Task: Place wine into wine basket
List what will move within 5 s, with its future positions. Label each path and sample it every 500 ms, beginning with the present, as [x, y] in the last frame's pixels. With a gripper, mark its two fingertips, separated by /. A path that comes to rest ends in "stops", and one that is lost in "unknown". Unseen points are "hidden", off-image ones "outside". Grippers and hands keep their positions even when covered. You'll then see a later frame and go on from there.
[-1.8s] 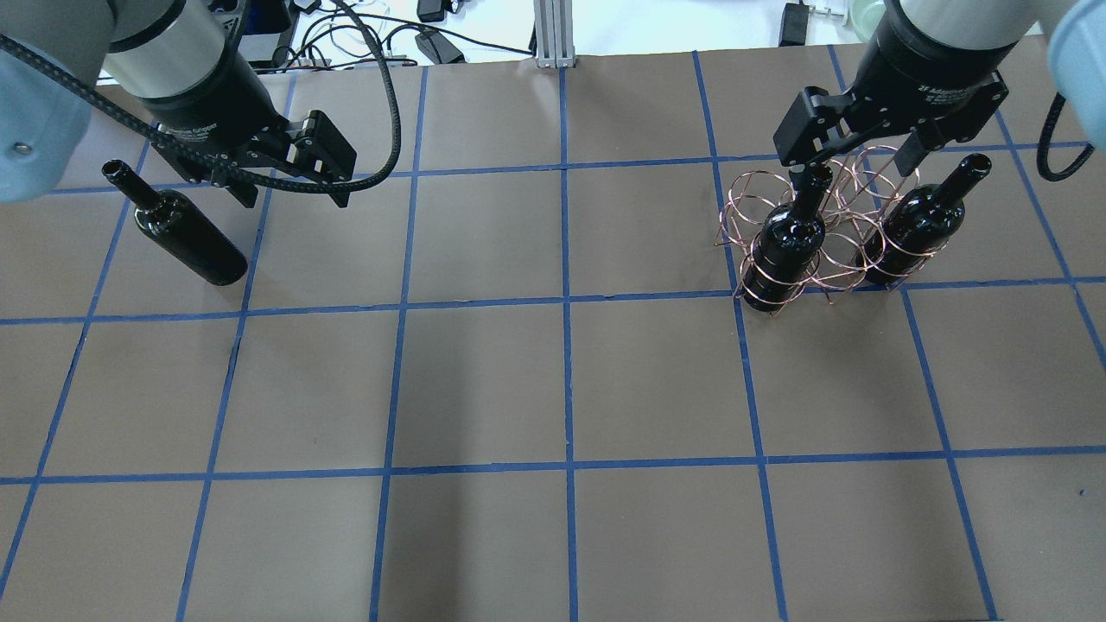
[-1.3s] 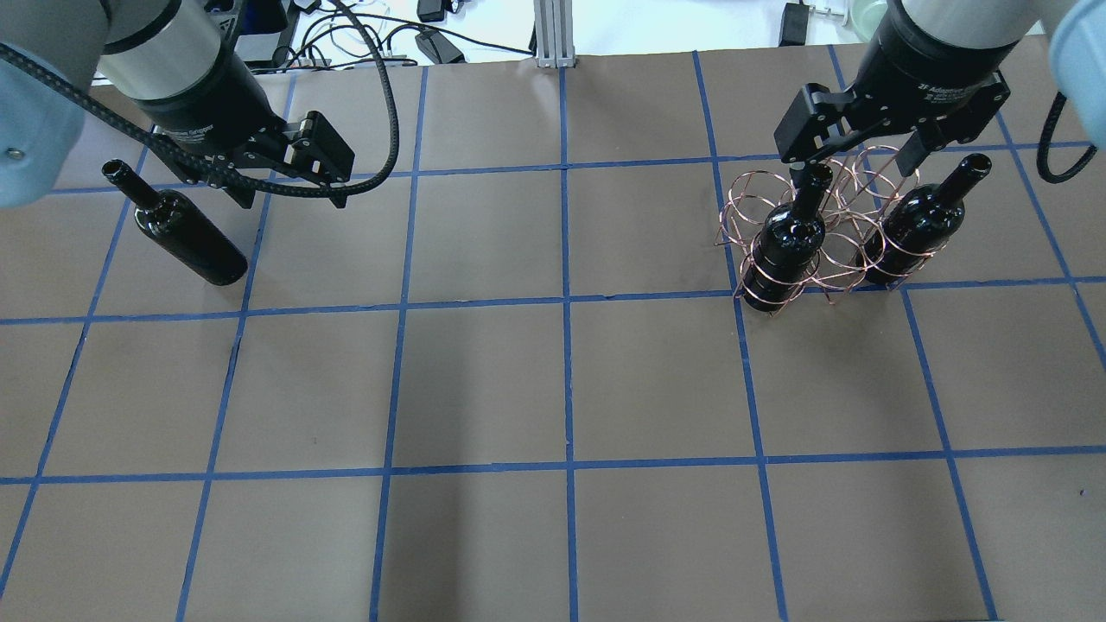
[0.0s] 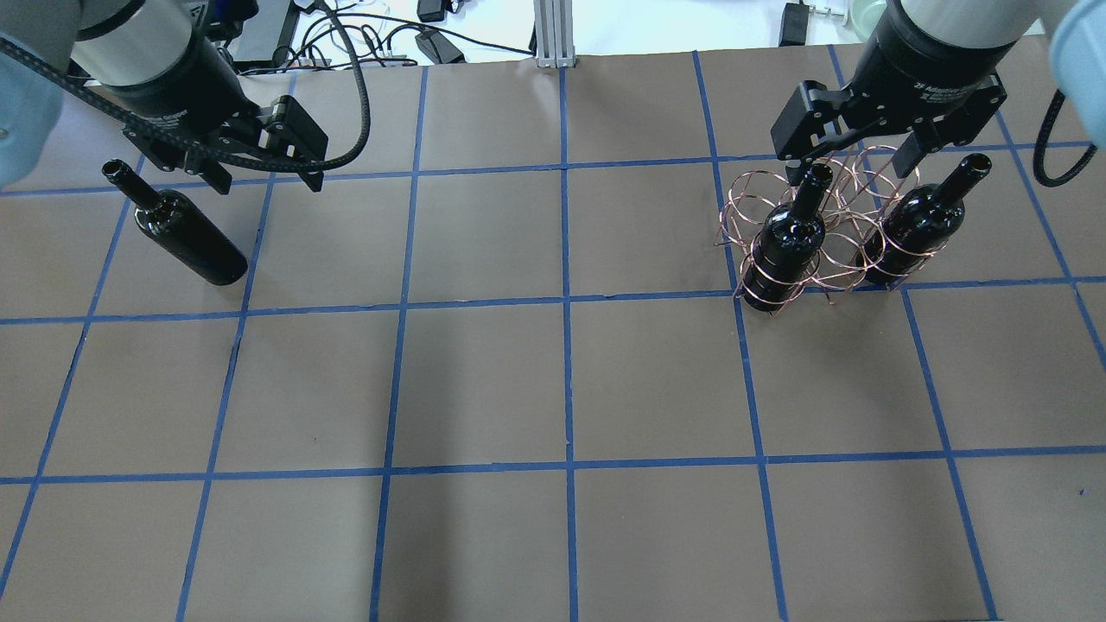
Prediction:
dark wine bottle: [183, 230] [183, 230] [183, 230] [183, 230] [183, 230] [183, 230] [183, 230] [182, 230] [196, 226] [309, 232] [425, 273]
robot's left gripper: [231, 187]/[316, 184] [124, 149]/[202, 155] [79, 144]/[149, 151] [74, 153]/[139, 162] [86, 164]/[146, 173] [105, 179]/[157, 186] [122, 186]/[158, 191] [131, 191]/[152, 194] [143, 168]/[167, 170] [244, 160]/[270, 162] [394, 230]/[420, 233]

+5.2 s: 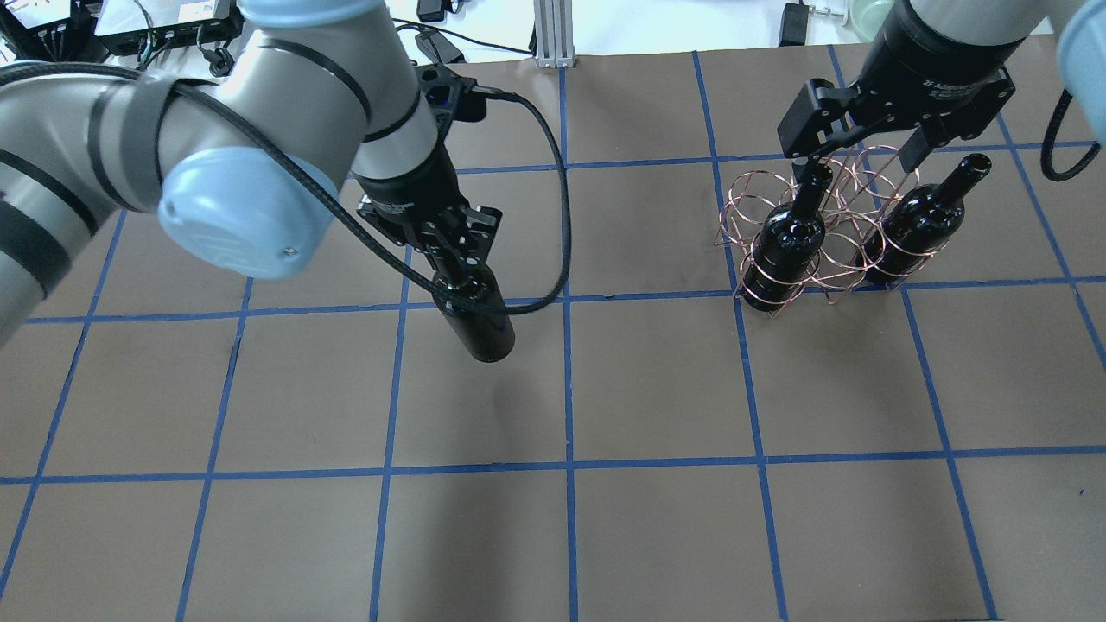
dark wine bottle: [470, 304] [516, 356] [525, 372] [529, 383] [533, 394] stops
robot's left gripper: [438, 261]/[465, 266] [499, 322]/[525, 331] [508, 344]/[534, 354] [512, 345]/[538, 355] [509, 345]/[537, 355] [476, 292]/[551, 317] [342, 195]/[424, 199] [228, 173]/[310, 161] [194, 175]/[276, 158] [187, 186]/[271, 169] [185, 192]/[269, 175]
robot's right gripper: [800, 170]/[899, 160] [799, 170]/[899, 160] [799, 170]/[898, 160] [797, 170]/[897, 161] [796, 170]/[896, 160] [795, 168]/[896, 160] [744, 182]/[846, 179] [602, 250]/[699, 246] [495, 317]/[582, 312] [489, 352]/[571, 346] [484, 370]/[562, 366]

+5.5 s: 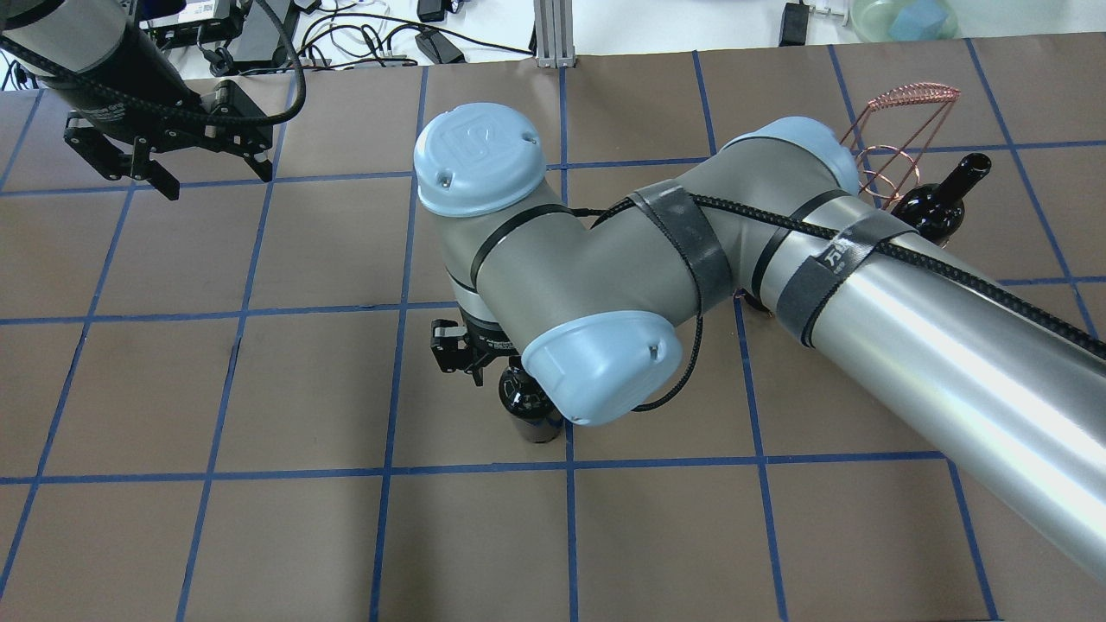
dark wine bottle: [532, 394] [542, 380] [551, 367] [595, 346] [785, 296] [900, 255] [905, 223] [890, 189] [888, 180] stops
robot's right gripper: [487, 375]/[552, 371] [502, 377]/[541, 374] [512, 364]/[541, 361] [612, 304]/[645, 304] [816, 247]/[853, 244] [937, 219]/[973, 212] [938, 160]/[970, 153] [920, 140]/[951, 133] [915, 128]/[945, 121] [909, 127]/[938, 121] [905, 130]/[934, 124]

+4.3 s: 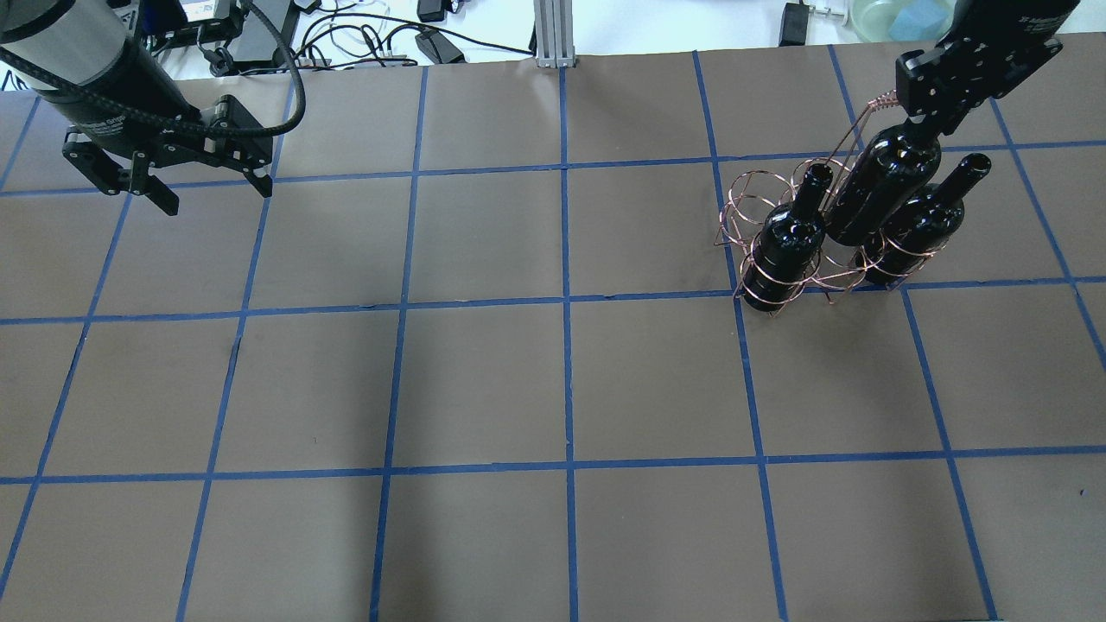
dark wine bottle: [887, 176] [882, 176] [885, 178] [884, 178] [884, 190] [883, 194] [881, 193] [873, 205] [863, 219] [858, 224] [858, 235]
robot's left gripper: [180, 207]/[266, 190] [180, 206]/[267, 189] [198, 204]/[288, 190] [207, 203]/[299, 192] stops
robot's right gripper: [911, 127]/[940, 121] [905, 130]/[934, 124] [910, 134]/[939, 128] [907, 136]/[936, 130] [910, 150]/[940, 144] [912, 148]/[941, 142] [905, 148]/[934, 142] [891, 163]/[918, 157] [882, 168]/[908, 163] [873, 175]/[898, 170] [864, 163]/[917, 152]

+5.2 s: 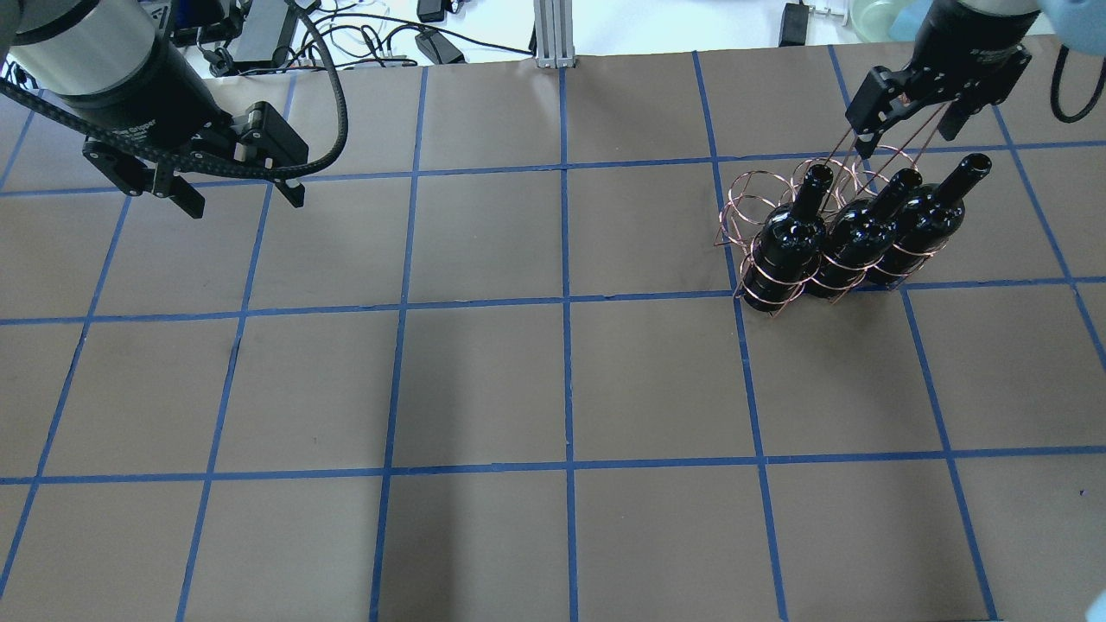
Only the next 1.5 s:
robot's right gripper: [867, 145]/[944, 128] [806, 133]/[903, 119] [729, 158]/[827, 152] [746, 151]/[844, 150]

